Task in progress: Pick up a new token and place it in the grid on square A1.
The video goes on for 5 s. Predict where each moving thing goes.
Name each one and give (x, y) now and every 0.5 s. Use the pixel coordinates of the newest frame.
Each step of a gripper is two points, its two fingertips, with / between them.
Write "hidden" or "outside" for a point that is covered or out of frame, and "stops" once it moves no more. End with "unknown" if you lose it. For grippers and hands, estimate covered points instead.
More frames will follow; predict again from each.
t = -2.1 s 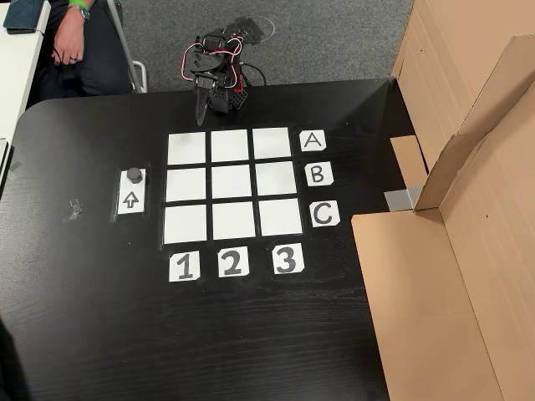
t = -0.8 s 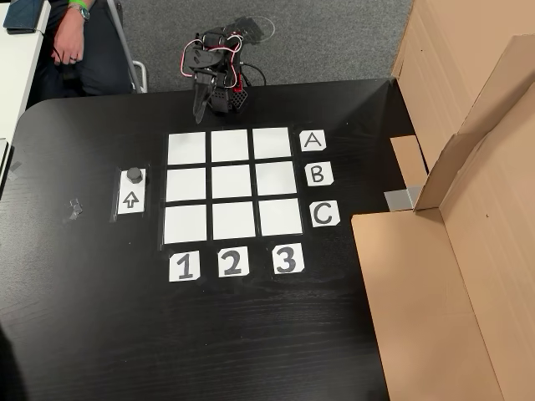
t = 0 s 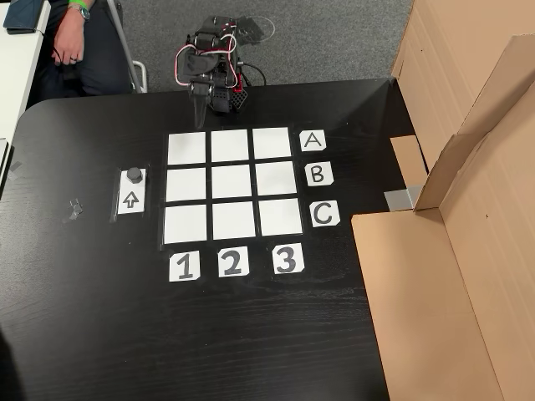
black robot gripper: (198, 128)/(200, 128) (178, 154)/(185, 144) (145, 164)/(156, 156) (134, 171)/(149, 162) (123, 178)/(141, 167) (123, 184)/(140, 171) (121, 186)/(140, 172) (122, 186)/(140, 172) (126, 186)/(140, 173) (130, 185)/(140, 173) (131, 184)/(140, 173)

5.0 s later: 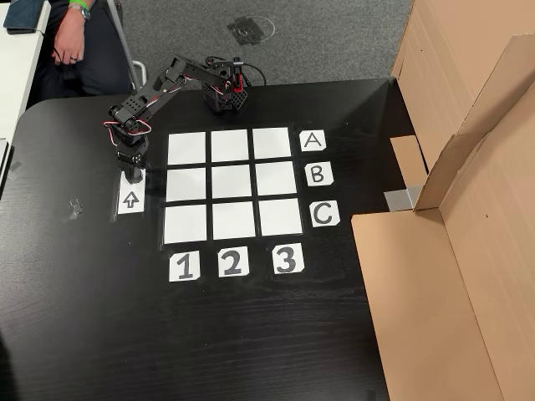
dark gray round token: (135, 175) (135, 175) (135, 175) (136, 173) (139, 168) (146, 159) (174, 141) (187, 128) (188, 136) (187, 137) (184, 137)
black robot gripper: (131, 184)/(140, 173) (130, 183)/(140, 172) (130, 182)/(140, 172) (131, 181)/(140, 171) (135, 176)/(143, 166) (143, 165)/(150, 156) (171, 147)/(176, 140) (186, 134)/(189, 126) (187, 142)/(190, 134) (185, 143)/(189, 135) (182, 144)/(186, 136)

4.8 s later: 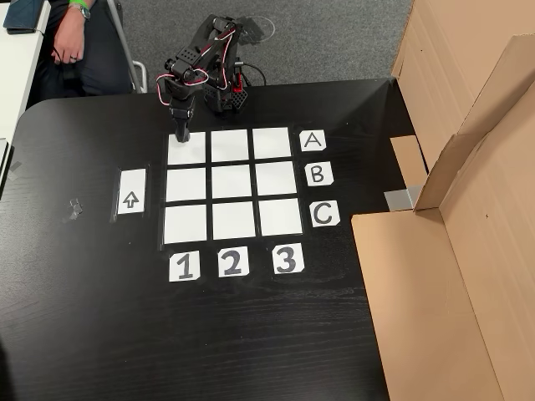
black robot gripper: (181, 143)/(186, 134) (183, 146)/(187, 137) (185, 149)/(189, 140) (186, 150)/(190, 141) (185, 150)/(189, 141) (184, 150)/(188, 140) (184, 155)/(189, 140) (186, 150)/(191, 137) (194, 136)/(197, 128) (201, 123)/(203, 118) (209, 109)/(210, 109)

